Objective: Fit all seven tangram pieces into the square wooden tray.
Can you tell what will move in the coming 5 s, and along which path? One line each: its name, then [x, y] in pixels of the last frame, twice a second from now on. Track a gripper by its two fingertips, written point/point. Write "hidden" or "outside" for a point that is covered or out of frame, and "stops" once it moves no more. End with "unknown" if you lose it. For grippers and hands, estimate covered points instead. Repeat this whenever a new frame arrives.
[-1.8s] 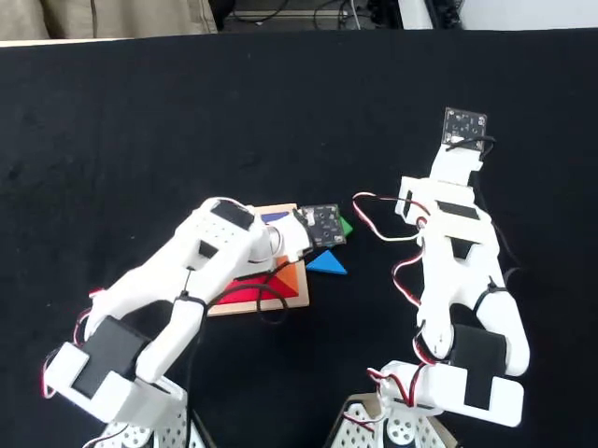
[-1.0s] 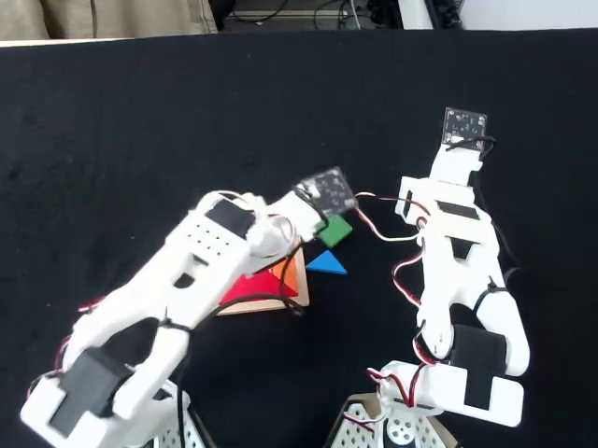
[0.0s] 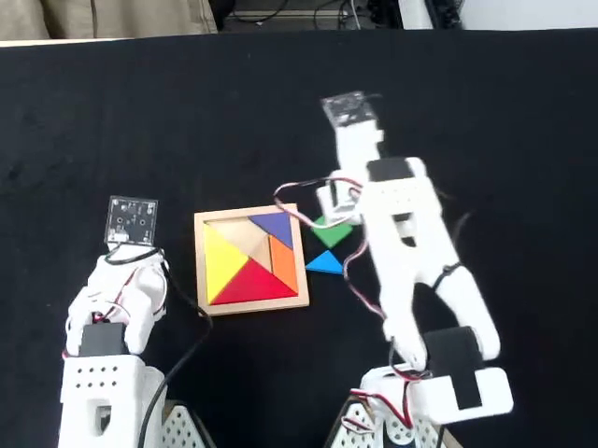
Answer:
green square piece: [331, 228] [332, 226] [334, 224] hidden hidden hidden hidden hidden hidden hidden [259, 229]
large yellow triangle: [221, 261] [221, 261] [221, 261] [221, 261] [221, 261] [221, 261] [221, 261] [222, 261] [223, 259] [228, 253] [230, 251]
left gripper: [154, 273]/[142, 271] [166, 265]/[153, 267] [177, 258]/[164, 263] [184, 254]/[170, 260] stops
right gripper: [344, 214]/[366, 203] [336, 222]/[358, 207] [328, 230]/[349, 211] [299, 225]/[320, 205] [259, 235]/[280, 215] [247, 244]/[268, 222] [247, 245]/[268, 223] [245, 245]/[267, 223] [244, 244]/[266, 223] [245, 243]/[267, 223] [245, 235]/[264, 219]

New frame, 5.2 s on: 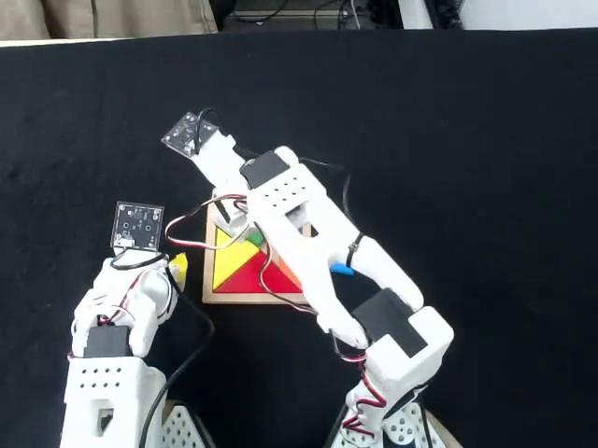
right gripper: [245, 231]/[262, 217] [249, 227]/[262, 216] [253, 226]/[264, 216] [252, 227]/[263, 218] [266, 229]/[276, 220] [291, 232]/[301, 222] [297, 232]/[306, 223] [274, 230]/[282, 221] [262, 231]/[270, 222] [263, 231]/[271, 221] [310, 253]/[319, 239]

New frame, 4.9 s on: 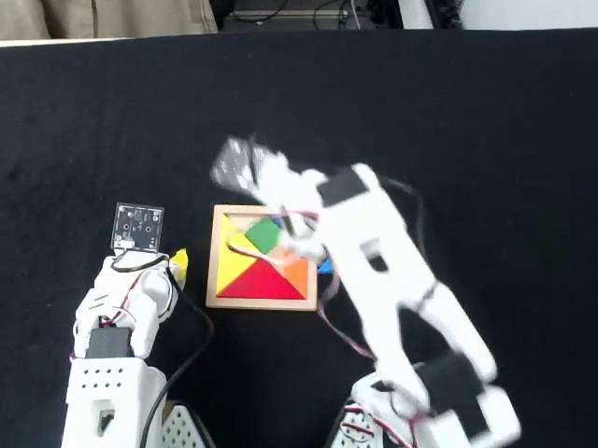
right gripper: [304, 245]/[313, 233] [337, 283]/[343, 259] [340, 277]/[344, 254] [338, 277]/[342, 254] [335, 276]/[340, 254] [335, 280]/[338, 259] [331, 279]/[333, 259] [329, 272]/[331, 252] [331, 259]/[333, 239] [308, 250]/[307, 231] [264, 247]/[258, 228]

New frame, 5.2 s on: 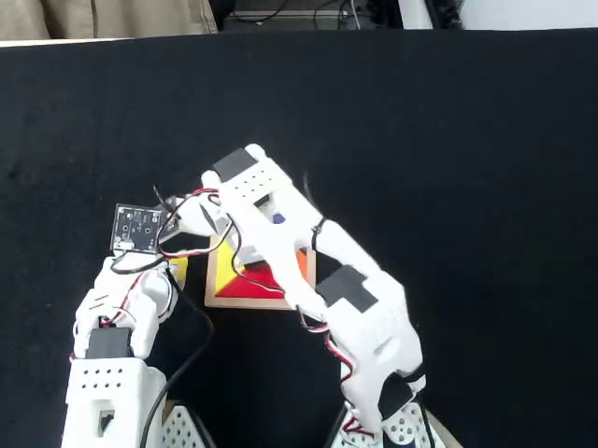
small blue triangle: hidden [260, 257] [261, 249] hidden hidden [244, 237] hidden hidden hidden hidden [242, 207]
left gripper: [184, 249]/[170, 257] [184, 249]/[170, 257] [184, 249]/[170, 257] [184, 249]/[170, 257] [184, 249]/[170, 257] [184, 249]/[170, 257] [184, 249]/[170, 257] [173, 247]/[159, 256] [166, 245]/[151, 255] stops
right gripper: [256, 245]/[249, 227] [257, 243]/[248, 218] [263, 240]/[255, 216] [266, 258]/[258, 235] [260, 245]/[252, 227] [257, 235]/[250, 217] [245, 229]/[238, 211] [238, 229]/[232, 211] [242, 223]/[238, 207] [248, 213]/[247, 199] [254, 203]/[257, 190]

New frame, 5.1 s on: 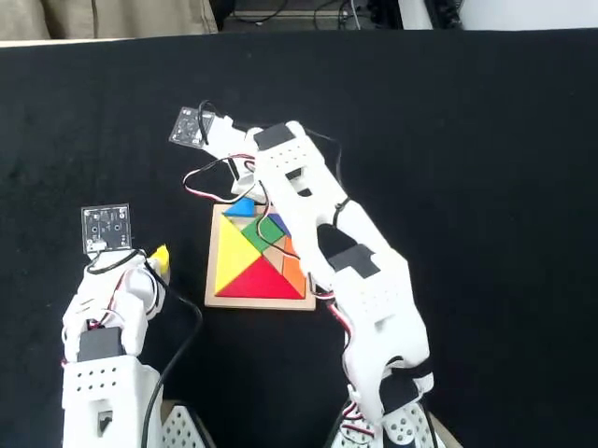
square wooden tray: [262, 257] [262, 257] [262, 257] [262, 257] [262, 257] [262, 257] [262, 257] [262, 257] [269, 257] [276, 256] [279, 256]
green square piece: [263, 234] [263, 234] [263, 234] [263, 234] [263, 234] [263, 234] [263, 234] [263, 234] [269, 234] [274, 233] [276, 232]
small blue triangle: [242, 207] [241, 212] [240, 217] [242, 219] [242, 220] [242, 220] [242, 220] [242, 220] [248, 220] [252, 221] [253, 221]
large yellow triangle: [234, 255] [234, 255] [234, 255] [234, 255] [234, 255] [234, 255] [234, 255] [234, 255] [241, 255] [246, 256] [249, 256]
large red triangle: [261, 283] [261, 283] [261, 283] [261, 283] [261, 283] [261, 283] [261, 283] [261, 283] [269, 283] [276, 282] [279, 281]
orange parallelogram: [295, 267] [295, 267] [295, 267] [295, 267] [295, 267] [295, 267] [295, 267] [295, 267] [303, 265] [309, 263] [311, 260]
purple triangle: [292, 227] [292, 227] [292, 227] [292, 227] [292, 227] [292, 227] [292, 227] [292, 227] [298, 226] [303, 224] [305, 222]
small tan triangle: [276, 256] [276, 256] [276, 256] [276, 256] [276, 256] [276, 256] [276, 256] [276, 256] [283, 255] [288, 253] [291, 252]
left gripper: [164, 245]/[149, 255] [164, 245]/[149, 255] [164, 245]/[149, 255] [164, 245]/[149, 255] [164, 245]/[149, 255] [176, 245]/[163, 251] [187, 245]/[176, 248] [199, 245]/[189, 245] [215, 250]/[206, 249] [226, 254]/[217, 252] [223, 253]/[213, 251]
right gripper: [255, 201]/[259, 189] [247, 203]/[250, 191] [239, 205]/[242, 194] [250, 205]/[254, 194] [272, 199]/[277, 189] [296, 209]/[302, 201] [320, 220]/[328, 213] [344, 231]/[354, 225] [340, 232]/[350, 226] stops

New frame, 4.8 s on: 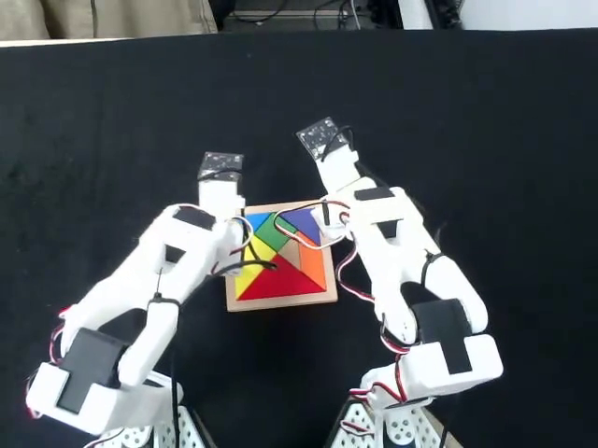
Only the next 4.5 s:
left gripper: [228, 255]/[219, 253] [215, 250]/[206, 249] [215, 249]/[206, 248] [213, 244]/[204, 243] [206, 231]/[196, 230] [216, 228]/[206, 227] [218, 222]/[208, 221] [224, 222]/[215, 221] [184, 186]/[170, 186] [133, 140]/[112, 142]
right gripper: [336, 229]/[347, 223] [336, 231]/[347, 225] [333, 234]/[344, 228] [330, 245]/[340, 238] [335, 243]/[345, 236] [335, 243]/[345, 236] [335, 243]/[345, 236] [335, 243]/[345, 236] [355, 208]/[371, 202] [381, 164]/[404, 159]

